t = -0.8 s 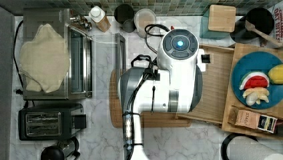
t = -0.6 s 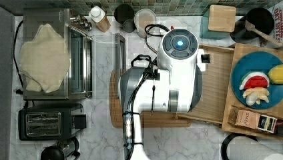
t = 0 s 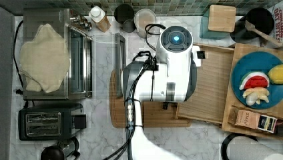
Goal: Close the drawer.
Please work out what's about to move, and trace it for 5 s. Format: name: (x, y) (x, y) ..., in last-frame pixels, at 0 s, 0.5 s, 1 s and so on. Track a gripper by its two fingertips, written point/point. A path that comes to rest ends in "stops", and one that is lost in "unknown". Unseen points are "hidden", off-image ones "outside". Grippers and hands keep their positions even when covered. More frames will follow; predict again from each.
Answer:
wooden drawer with black handle: (204, 83) (204, 83) (204, 83) (204, 83) (204, 83) (205, 83) (206, 84) (210, 84) (215, 85) (223, 86) (241, 88)
gripper: (170, 73)/(167, 70) (164, 78)/(161, 76) (162, 69)/(159, 67) (163, 71)/(160, 69) (167, 67)/(163, 66) (172, 63)/(168, 62) (176, 64)/(172, 63) (178, 64)/(175, 64) (183, 65)/(179, 64) (193, 65)/(189, 64) (211, 67)/(208, 67)

